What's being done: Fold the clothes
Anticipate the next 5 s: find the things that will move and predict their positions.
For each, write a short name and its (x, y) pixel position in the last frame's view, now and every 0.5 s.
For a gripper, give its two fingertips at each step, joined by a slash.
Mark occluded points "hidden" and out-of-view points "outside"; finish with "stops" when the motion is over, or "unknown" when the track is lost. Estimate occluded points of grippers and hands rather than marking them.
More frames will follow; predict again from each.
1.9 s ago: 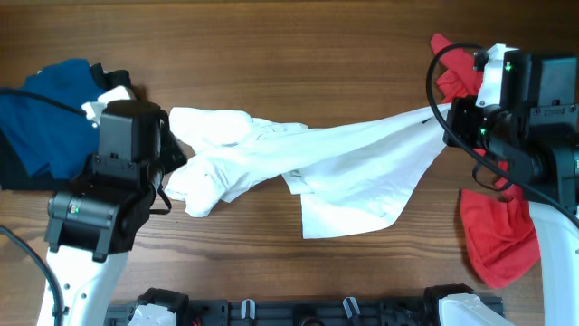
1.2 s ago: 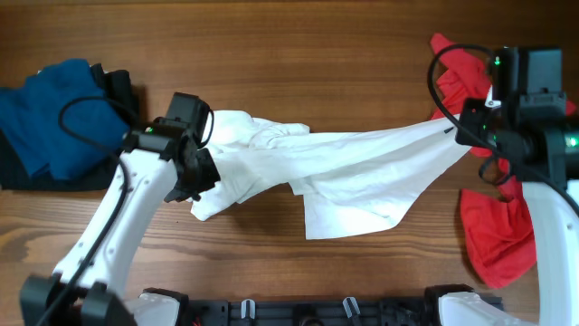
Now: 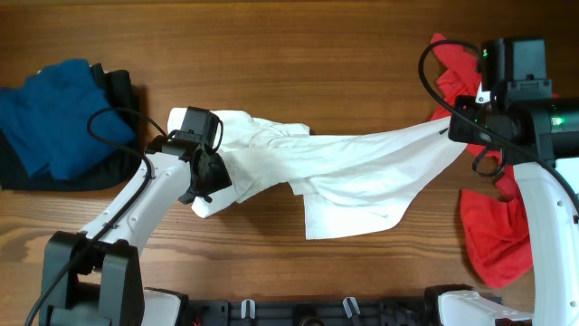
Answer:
white t-shirt with black logo: (319, 168) (319, 168) (319, 168) (319, 168) (308, 175) stops
robot's left gripper: (194, 188)/(217, 179) (199, 191)/(212, 185) (204, 199)/(206, 199) (210, 202)/(210, 202) (205, 210)/(205, 210) (195, 208)/(196, 208) (196, 204)/(196, 204) stops
robot's right gripper: (474, 119)/(474, 119) (474, 119)/(474, 119) (474, 119)/(474, 119) (474, 119)/(474, 119) (455, 139)/(456, 139) (457, 152)/(457, 152) (465, 153)/(465, 153) (454, 146)/(476, 153) (442, 154)/(468, 162) (445, 159)/(461, 164) (445, 161)/(464, 168)

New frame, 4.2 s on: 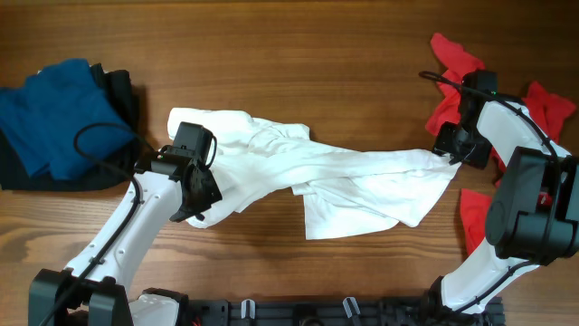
white t-shirt with black logo: (309, 175) (309, 175) (309, 175) (309, 176) (309, 176) (308, 176) (325, 167) (333, 151) (337, 149) (337, 132) (319, 78)
robot's left gripper: (197, 202)/(197, 202) (197, 201)/(197, 201) (197, 201)/(197, 201) (197, 201)/(197, 201) (197, 202)/(197, 201) (197, 201)/(197, 201) (194, 163)/(194, 163) (110, 107)/(110, 107) (109, 119)/(109, 119) (162, 108)/(162, 108) outside
robot's right gripper: (442, 154)/(468, 162) (444, 159)/(464, 166) (445, 161)/(465, 169) (452, 150)/(475, 160) (447, 158)/(468, 168) (453, 165)/(454, 166) (476, 134)/(476, 134) (526, 98)/(527, 99) (546, 94)/(546, 94) (486, 95)/(487, 95) outside

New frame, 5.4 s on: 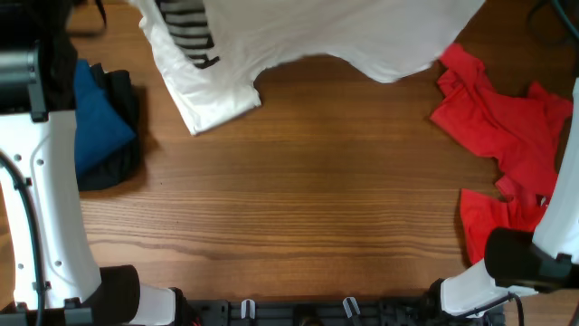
white t-shirt with black logo: (291, 27) (307, 73) (328, 88) (353, 120) (331, 117) (308, 14) (302, 19) (298, 81) (294, 99) (293, 110) (295, 119)
robot's left gripper: outside (188, 80)/(188, 80) (150, 65)/(150, 65) (114, 83)/(115, 83) (168, 11)/(168, 11) outside (138, 41)/(138, 41) (168, 118)/(168, 118) (183, 183)/(183, 183) (169, 206)/(169, 206) (152, 212)/(152, 212)
robot's right gripper: outside (462, 53)/(463, 53) (518, 10)/(518, 10) outside (477, 6)/(477, 6) outside (492, 20)/(493, 20) (452, 96)/(453, 96) (435, 151)/(435, 151) (446, 190)/(447, 190) (471, 188)/(472, 188)

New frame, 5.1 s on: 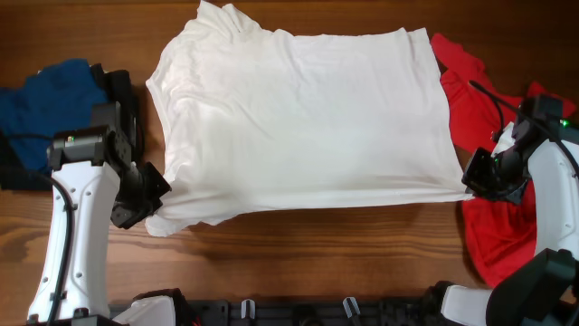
white t-shirt with black logo: (296, 120) (295, 125) (294, 119) (294, 107) (293, 106) stops
robot's left gripper: (153, 213)/(153, 213) (151, 218)/(151, 218) (149, 201)/(149, 201) (154, 162)/(154, 162) (155, 136)/(155, 136) (156, 131)/(157, 130) (153, 144)/(166, 129) (154, 188)/(170, 172) (158, 203)/(174, 188) (162, 198)/(180, 179) (160, 192)/(179, 173)
robot's right gripper: (470, 190)/(471, 191) (461, 204)/(462, 204) (469, 185)/(469, 185) (459, 159)/(460, 159) (450, 138)/(450, 138) (442, 131)/(443, 131) (436, 135)/(449, 142) (439, 153)/(460, 165) (429, 153)/(447, 162) (419, 148)/(438, 157) (424, 156)/(432, 160)

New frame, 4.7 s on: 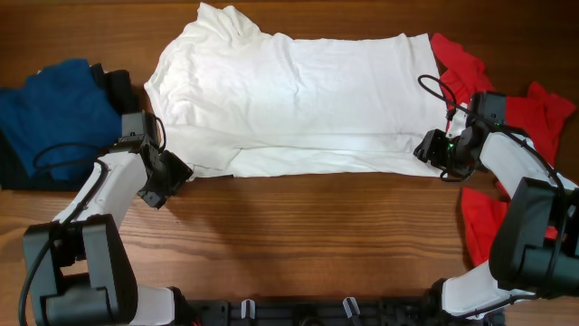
white t-shirt with black logo: (293, 102) (293, 102) (293, 102) (292, 102) (292, 102) (292, 102) (292, 102) (292, 102) (290, 106) (286, 112) (284, 116)
robot's left gripper: (162, 194)/(180, 175) (161, 186)/(176, 171) (163, 189)/(173, 179) (147, 186)/(147, 186) (124, 188)/(124, 188) (146, 187)/(164, 171) (154, 185)/(160, 180) (144, 173)/(156, 162) (156, 174)/(156, 174) (135, 181)/(135, 181) (127, 206)/(131, 202)
robot's right gripper: (417, 153)/(435, 161) (430, 159)/(431, 159) (433, 160)/(433, 160) (433, 160)/(433, 160) (433, 160)/(433, 160) (433, 160)/(433, 160) (433, 160)/(433, 160) (433, 160)/(433, 160) (433, 160)/(433, 160) (433, 160)/(433, 160) (435, 165)/(435, 165)

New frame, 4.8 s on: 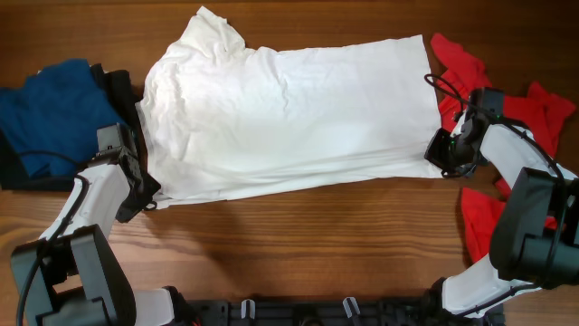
robot's left gripper: (131, 204)/(131, 203) (120, 209)/(133, 196) (154, 180)/(171, 166) (200, 184)/(220, 179) (211, 186)/(233, 185) (217, 182)/(219, 182) (214, 164)/(216, 164) (208, 166)/(217, 166) (214, 160)/(214, 160) (211, 172)/(221, 171) (221, 178)/(223, 178)

